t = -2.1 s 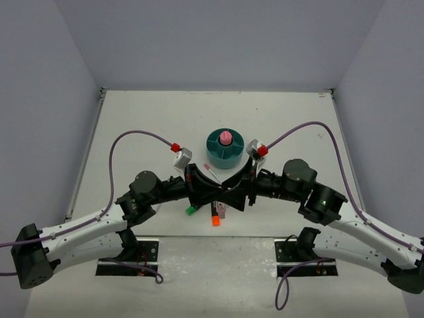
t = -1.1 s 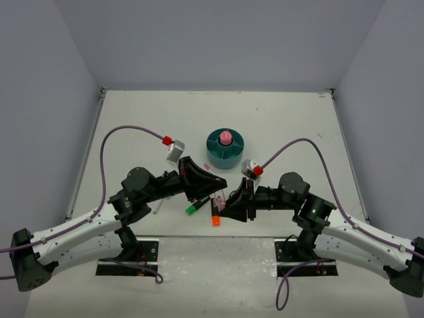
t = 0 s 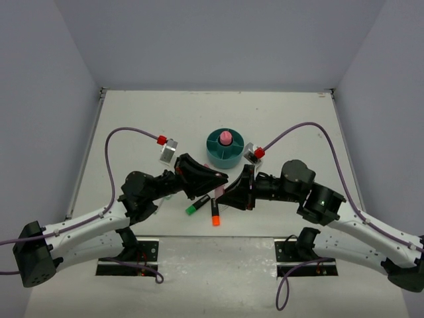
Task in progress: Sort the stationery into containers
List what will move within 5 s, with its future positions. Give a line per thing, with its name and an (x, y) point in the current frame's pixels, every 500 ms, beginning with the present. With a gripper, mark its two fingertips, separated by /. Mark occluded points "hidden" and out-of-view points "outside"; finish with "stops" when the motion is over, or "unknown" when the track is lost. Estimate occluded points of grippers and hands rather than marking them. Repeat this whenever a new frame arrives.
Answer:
translucent pink highlighter: (219, 189) (217, 182) (212, 158) (204, 129) hidden hidden hidden (215, 140) stops
robot's left gripper: (228, 178)/(228, 180) (221, 172)/(222, 174) (211, 141)/(214, 142) (207, 116)/(209, 116) (213, 117)/(216, 117) (211, 121)/(218, 122) (197, 108)/(218, 110) (153, 135)/(177, 126) (160, 178)/(182, 175) (165, 177)/(185, 175) (170, 182)/(183, 183)
robot's right gripper: (217, 197)/(217, 195) (218, 189)/(219, 187) (231, 183)/(246, 169) (249, 190)/(263, 177) (251, 193)/(265, 180) (248, 193)/(263, 180) (239, 194)/(254, 181) (212, 197)/(230, 189) (209, 189)/(226, 183) (210, 192)/(225, 186) (207, 192)/(222, 187)

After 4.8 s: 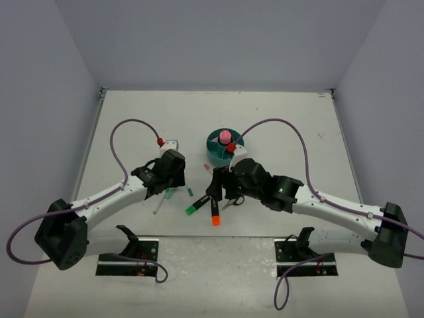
translucent green highlighter: (173, 187) (173, 187) (177, 187) (179, 178) (190, 170) (209, 170) (211, 173) (217, 189) (217, 199) (218, 199) (218, 193)
robot's left gripper: (169, 178)/(181, 178) (170, 184)/(183, 185) (173, 186)/(180, 187) (174, 186)/(179, 187) (190, 166)/(194, 166) (206, 170)/(210, 170) (208, 169)/(213, 168) (209, 162)/(218, 181) (222, 181)/(219, 195) (223, 184)/(222, 191) (219, 178)/(220, 179)
robot's right gripper: (207, 191)/(222, 186) (211, 195)/(225, 190) (209, 196)/(223, 190) (206, 197)/(221, 191) (190, 201)/(203, 194) (201, 187)/(211, 184) (208, 181)/(211, 181) (216, 199)/(216, 197) (218, 216)/(217, 213) (218, 214)/(218, 211) (218, 208)/(218, 205)

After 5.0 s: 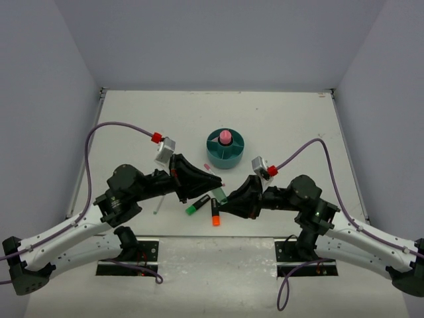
translucent green highlighter: (218, 193) (218, 178) (231, 185) hidden hidden (235, 187) (229, 185) (226, 183) (227, 184) (227, 185) (223, 182)
robot's left gripper: (220, 178)/(220, 179) (215, 163)/(215, 164) (232, 174)/(233, 175) (236, 184)/(236, 185) (240, 176)/(243, 187) (233, 175)/(240, 189) (240, 188)/(240, 196) (234, 189)/(233, 194) (235, 186)/(235, 188) (236, 184)/(236, 186) (231, 172)/(236, 182)
robot's right gripper: (218, 207)/(218, 205) (224, 220)/(228, 198) (225, 214)/(227, 201) (225, 200)/(228, 191) (223, 199)/(223, 197) (226, 198)/(227, 196) (223, 206)/(223, 203) (226, 208)/(226, 205) (225, 207)/(226, 205) (222, 197)/(223, 195) (218, 194)/(219, 192)

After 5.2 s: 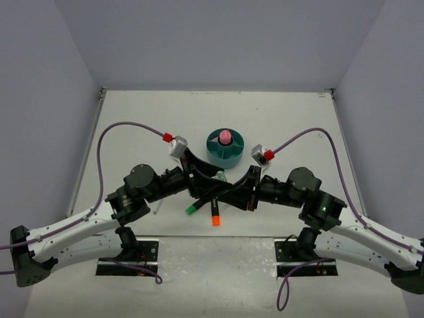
translucent green highlighter: (222, 181) (224, 189) (225, 193) (223, 190) (221, 190) (220, 186) (212, 157) (206, 131) (213, 134) (217, 136) (218, 137)
robot's left gripper: (223, 169)/(232, 183) (223, 168)/(226, 184) (231, 178)/(231, 181) (228, 177)/(228, 179) (223, 181)/(223, 190) (227, 194)/(227, 196) (214, 151)/(217, 152) (209, 119)/(211, 119) (216, 125)/(219, 126) (205, 123)/(223, 129) (158, 130)/(183, 127)
robot's right gripper: (218, 196)/(219, 194) (223, 204)/(223, 201) (221, 208)/(221, 205) (220, 202)/(220, 200) (217, 201)/(217, 198) (222, 209)/(222, 206) (237, 187)/(254, 174) (262, 184)/(279, 177) (262, 186)/(279, 178) (257, 187)/(274, 179) (228, 189)/(249, 184)

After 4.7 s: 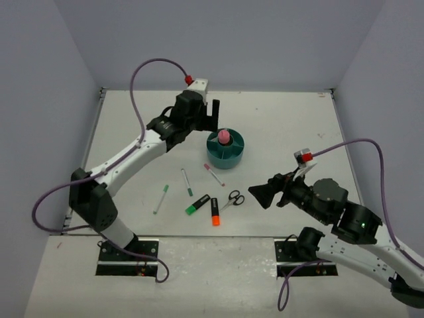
white pen with pink cap: (214, 175) (214, 175) hidden hidden hidden (202, 176) (201, 179) (198, 178) (201, 171) (206, 156) (209, 141)
robot's left gripper: (193, 117)/(216, 121) (142, 139)/(168, 136) (137, 162)/(163, 163) (138, 164)/(163, 165) (140, 163)/(164, 165) (140, 164)/(165, 165) (164, 166)/(184, 168) (188, 165)/(201, 170) (203, 169)/(204, 169) (206, 148)/(208, 149) (208, 133)/(209, 133)
robot's right gripper: (249, 187)/(268, 180) (224, 192)/(239, 188) (217, 182)/(224, 179) (216, 184)/(222, 180) (207, 184)/(209, 182) (204, 185)/(205, 184) (204, 184)/(206, 183) (207, 185)/(208, 183) (204, 188)/(206, 186) (225, 189)/(246, 180) (243, 195)/(261, 188)

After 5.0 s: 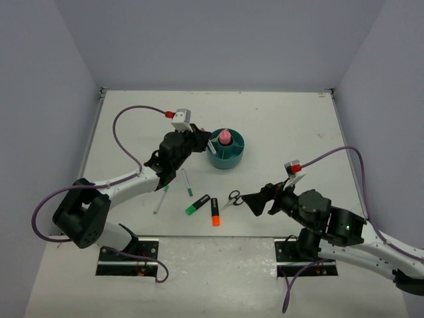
white pen with pink cap: (209, 141) (212, 149) stops
white pen with dark green cap: (187, 182) (187, 182) hidden hidden hidden (187, 181) (190, 170) (195, 184) (200, 164) (208, 145) (211, 142)
robot's left gripper: (208, 132)/(209, 132) (205, 131)/(218, 131) (167, 122)/(189, 116) (117, 153)/(138, 147) (118, 165)/(141, 160) (122, 165)/(146, 161) (165, 166)/(182, 168) (195, 167)/(198, 170) (200, 151)/(201, 151) (206, 131)/(207, 131) (207, 129)/(209, 129)
robot's right gripper: (243, 196)/(261, 189) (238, 202)/(256, 194) (216, 202)/(236, 195) (183, 194)/(193, 189) (189, 192)/(195, 188) (190, 189)/(191, 188) (194, 181)/(196, 179) (200, 194)/(201, 193) (217, 191)/(233, 177) (242, 193)/(257, 182) (243, 197)/(259, 186)

